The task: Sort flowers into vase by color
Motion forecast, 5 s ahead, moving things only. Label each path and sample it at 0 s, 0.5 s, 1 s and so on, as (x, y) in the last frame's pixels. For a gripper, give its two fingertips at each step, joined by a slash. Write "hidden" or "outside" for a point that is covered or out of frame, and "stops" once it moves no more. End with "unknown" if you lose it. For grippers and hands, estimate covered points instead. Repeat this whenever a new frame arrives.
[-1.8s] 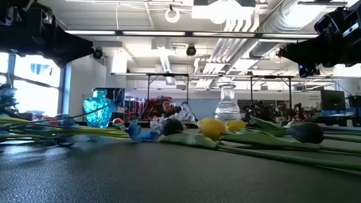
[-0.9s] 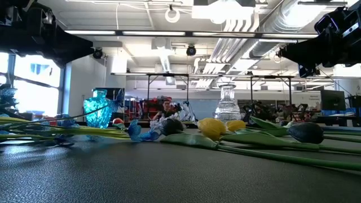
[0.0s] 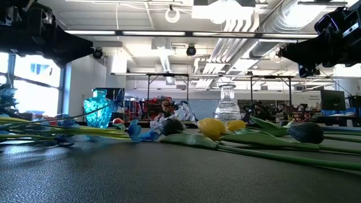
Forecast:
pale lavender flower bunch: (166, 120) (166, 120) (166, 120) (166, 120) (166, 120) (166, 120) (167, 119) (167, 119) (168, 119) (173, 88) (154, 53)
left gripper: (94, 51)/(92, 43) (94, 44)/(92, 33) (118, 53)/(122, 47) (139, 69)/(147, 67) (153, 104)/(163, 102) (157, 120)/(170, 117) (151, 128)/(165, 125) (149, 128)/(157, 127) (147, 129)/(150, 128) (159, 105)/(162, 104) (145, 73)/(148, 71)

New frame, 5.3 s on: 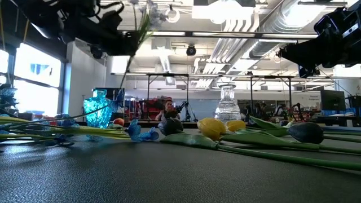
pale lavender flower bunch: (140, 31) (123, 29) (116, 39) (115, 46) (112, 53) (108, 62) (104, 70) stops
left gripper: (133, 52)/(136, 50) (115, 48)/(120, 47) (109, 56)/(115, 55) (105, 59)/(116, 57) (106, 59)/(119, 56) (115, 53)/(124, 50) (123, 47)/(129, 44) (129, 45)/(134, 41) (134, 44)/(138, 40) stops
right gripper: (278, 55)/(279, 51) (278, 55)/(279, 51) (278, 55)/(279, 51) (278, 55)/(279, 51) (278, 55)/(279, 51) (278, 55)/(279, 51) (278, 55)/(279, 51) (280, 43)/(282, 38) (282, 29)/(286, 22) (286, 58)/(286, 53) (290, 98)/(285, 95)

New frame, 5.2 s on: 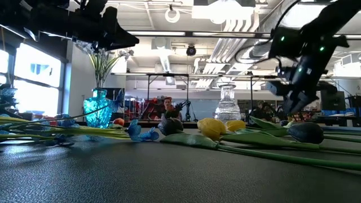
dark tulip: (307, 127) (307, 127) (299, 125) (286, 115) (263, 74) (247, 57) (231, 40) (225, 44) (225, 57) (227, 58) (232, 43)
right gripper: (291, 114)/(284, 112) (293, 126)/(282, 124) (287, 127)/(280, 125) (276, 114)/(274, 112) (256, 65)/(255, 62) (243, 45)/(242, 42) (229, 25)/(230, 22) (221, 26)/(222, 23) (218, 30)/(220, 27) (223, 28)/(226, 24) (234, 12)/(236, 9)

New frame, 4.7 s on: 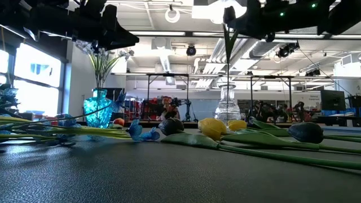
dark tulip: (229, 55) (234, 36) (234, 37) (233, 38) (229, 58) (229, 58) (219, 66) (215, 68) stops
left gripper: (135, 45)/(139, 39) (135, 45)/(139, 39) (136, 43)/(140, 38) (136, 42)/(140, 37) (136, 42)/(140, 37) (136, 42)/(140, 37) (136, 42)/(140, 37) (136, 44)/(140, 39) (136, 46)/(140, 41) (133, 64)/(138, 59) (113, 90)/(121, 87)
right gripper: (227, 25)/(230, 22) (239, 3)/(240, 1) (241, 9)/(235, 1) (243, 15)/(231, 1) (250, 34)/(249, 31) (234, 55)/(231, 49) (219, 51)/(218, 48) (238, 57)/(231, 55) (265, 75)/(258, 72) (265, 100)/(261, 95) (258, 99)/(254, 94)

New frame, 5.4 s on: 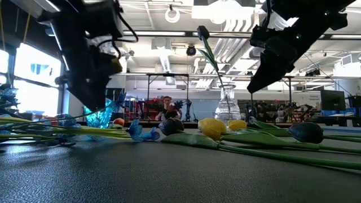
orange tulip: (91, 126) (91, 126) (116, 127) (125, 127) (127, 127) (127, 127) (143, 89) (118, 37) (108, 37) (105, 48) (100, 64)
left gripper: (95, 113)/(104, 111) (95, 129)/(102, 127) (93, 125)/(98, 123) (95, 119)/(101, 117) (111, 113)/(128, 112) (128, 125)/(136, 124) (150, 87)/(153, 85) (117, 23)/(121, 20) (106, 29)/(110, 27) (105, 41)/(110, 39) (98, 44)/(110, 43)
right gripper: (251, 94)/(247, 89) (250, 93)/(246, 87) (250, 92)/(245, 87) (250, 92)/(245, 87) (249, 92)/(244, 86) (249, 91)/(244, 86) (249, 91)/(243, 86) (247, 90)/(242, 85) (244, 87)/(239, 81) stops

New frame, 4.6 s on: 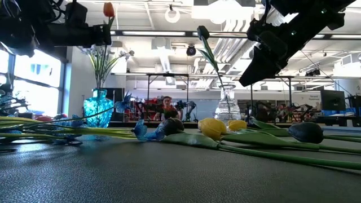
orange tulip: (105, 50) (99, 68) (96, 68) (94, 68) stops
left gripper: (105, 42)/(110, 41) (96, 45)/(111, 43) (97, 35)/(110, 33) (98, 25)/(109, 23) (105, 16)/(113, 13) (135, 24)/(139, 19) (86, 70)/(90, 69) (101, 101)/(104, 100) (110, 101)/(114, 98) (120, 100)/(124, 97) (129, 100)/(134, 96)
right gripper: (244, 86)/(239, 81) (244, 86)/(239, 81) (244, 86)/(239, 81) (244, 86)/(239, 81) (244, 86)/(239, 81) (242, 85)/(237, 79) (241, 84)/(237, 79) (239, 83)/(234, 76) (233, 98)/(228, 92) (227, 113)/(222, 109) (221, 127)/(216, 126)

